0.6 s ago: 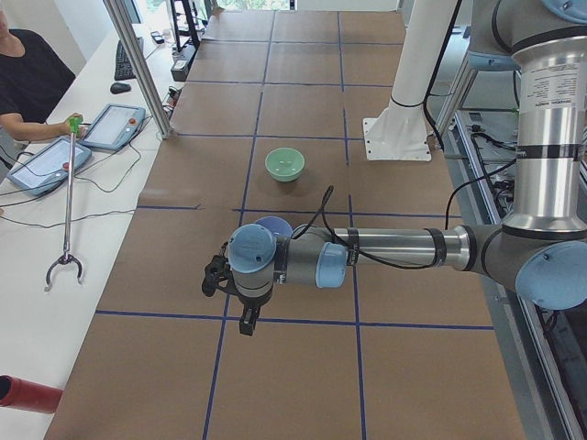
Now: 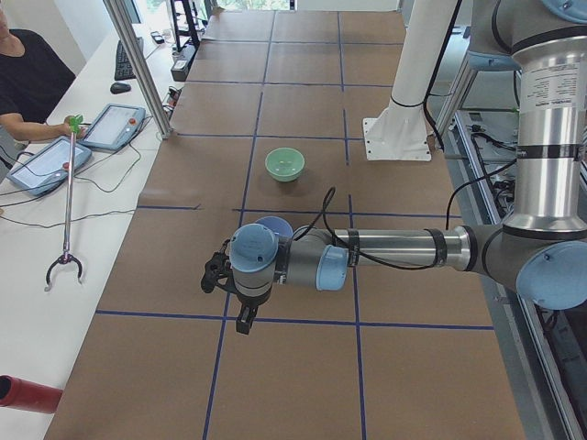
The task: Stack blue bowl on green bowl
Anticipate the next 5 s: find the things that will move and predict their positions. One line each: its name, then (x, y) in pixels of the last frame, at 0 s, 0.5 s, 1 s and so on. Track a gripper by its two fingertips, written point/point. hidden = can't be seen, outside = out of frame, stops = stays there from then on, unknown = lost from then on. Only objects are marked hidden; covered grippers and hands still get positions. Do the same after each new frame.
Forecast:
blue bowl: (270, 236) (270, 236) (270, 236) (270, 236) (269, 228) (267, 214) (267, 194) (272, 162) (276, 148) (280, 147) (282, 153)
black robot gripper: (242, 333)/(246, 312) (251, 295)/(254, 276) (260, 268)/(263, 251) (269, 268)/(270, 252) (270, 257)/(271, 244) (265, 239)/(266, 229) (264, 216)/(265, 209) (274, 181)/(274, 175) (280, 166)/(280, 160) (283, 166)/(283, 160) (283, 169)/(283, 164)

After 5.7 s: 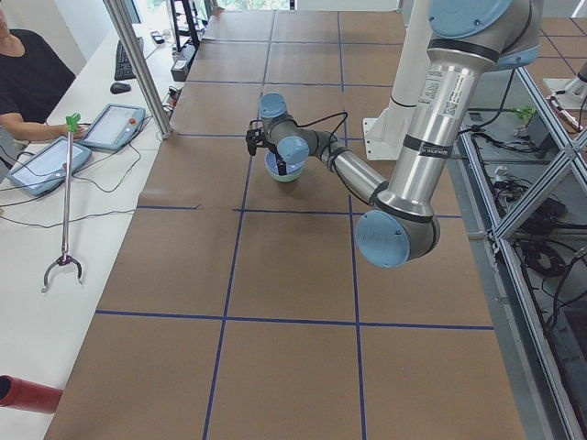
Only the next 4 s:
black robot gripper: (283, 175)/(283, 169) (256, 202)/(258, 192) (230, 229)/(234, 214) (232, 263)/(236, 246) (245, 299)/(248, 280) (256, 331)/(259, 310) stops

